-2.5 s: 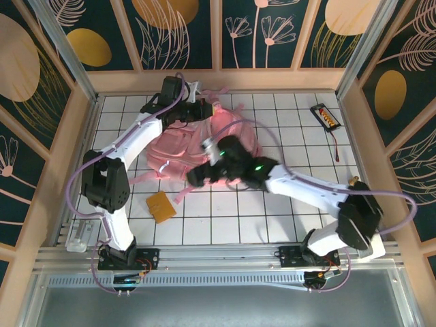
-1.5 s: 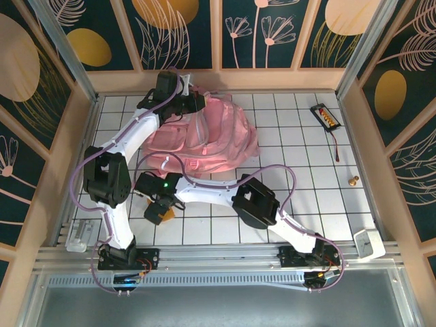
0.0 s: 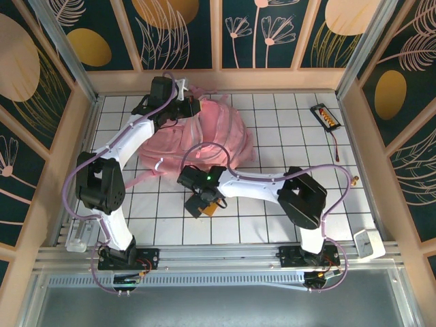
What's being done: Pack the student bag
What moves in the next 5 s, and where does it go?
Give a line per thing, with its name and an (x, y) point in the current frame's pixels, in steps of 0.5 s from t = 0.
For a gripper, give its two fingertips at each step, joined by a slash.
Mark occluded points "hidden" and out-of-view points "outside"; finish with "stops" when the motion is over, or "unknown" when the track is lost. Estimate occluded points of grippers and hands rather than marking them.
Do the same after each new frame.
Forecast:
orange wallet: (208, 204) (206, 196) (204, 188) (206, 156) (210, 118) (213, 125) (214, 125) (212, 125) (211, 129) (209, 133) hidden
robot's left gripper: (198, 105)/(198, 105) (198, 105)/(198, 105) (198, 106)/(198, 106) (200, 112)/(200, 112) (203, 114)/(203, 114) (203, 114)/(203, 114) (204, 114)/(204, 114) (204, 113)/(204, 113) (204, 112)/(204, 112) (201, 111)/(208, 109) (179, 120)/(187, 122)
robot's right gripper: (196, 209)/(214, 191) (204, 214)/(220, 197) (208, 210)/(217, 199) (218, 154)/(231, 150) (201, 134)/(218, 137) (204, 135)/(221, 140) (219, 126)/(228, 132) (214, 126)/(218, 128) (207, 125)/(208, 126) (209, 129)/(219, 136) (222, 150)/(225, 150)

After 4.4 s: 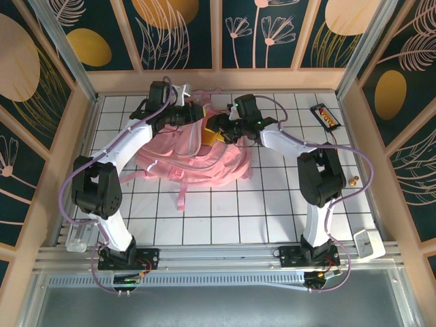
pink backpack: (193, 146) (197, 144) (200, 142) (194, 141) (190, 140) (190, 138) (195, 139) (200, 139) (202, 140) stops
robot's left gripper: (203, 113)/(204, 112) (184, 113)/(193, 114) (174, 153)/(179, 159) (179, 154)/(181, 166) (190, 156)/(190, 162) (198, 151)/(198, 152) (203, 148)/(203, 148) (206, 147)/(206, 148) (208, 147)/(208, 147) (207, 147)/(207, 147) (204, 156)/(204, 156)
robot's right gripper: (206, 128)/(214, 135) (219, 148)/(225, 149) (218, 145)/(219, 145) (211, 143)/(215, 143) (224, 148)/(229, 148) (210, 163)/(219, 163) (205, 156)/(212, 157) (208, 150)/(216, 151) (214, 150)/(219, 150) (220, 149)/(220, 149) (234, 148)/(234, 148)

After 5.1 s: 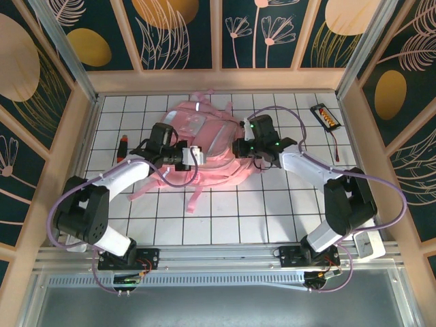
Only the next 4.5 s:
pink backpack: (203, 144) (201, 148) (201, 148) (201, 150) (204, 152) (195, 158) (192, 158) (189, 155) (191, 158) (192, 159)
robot's left gripper: (202, 157)/(202, 157) (211, 153)/(211, 172) (215, 156)/(215, 156) (211, 162)/(211, 162) (194, 151)/(196, 165) (204, 153)/(207, 169) (205, 161)/(206, 161) (200, 162)/(200, 163) (208, 157)/(209, 169) (142, 129)/(167, 140)
robot's right gripper: (235, 148)/(235, 148) (223, 156)/(223, 156) (223, 157)/(223, 157) (241, 143)/(241, 143) (238, 149)/(238, 149) (221, 159)/(221, 159) (228, 152)/(228, 152) (219, 151)/(219, 151) (243, 135)/(251, 134) (292, 127)/(317, 133)

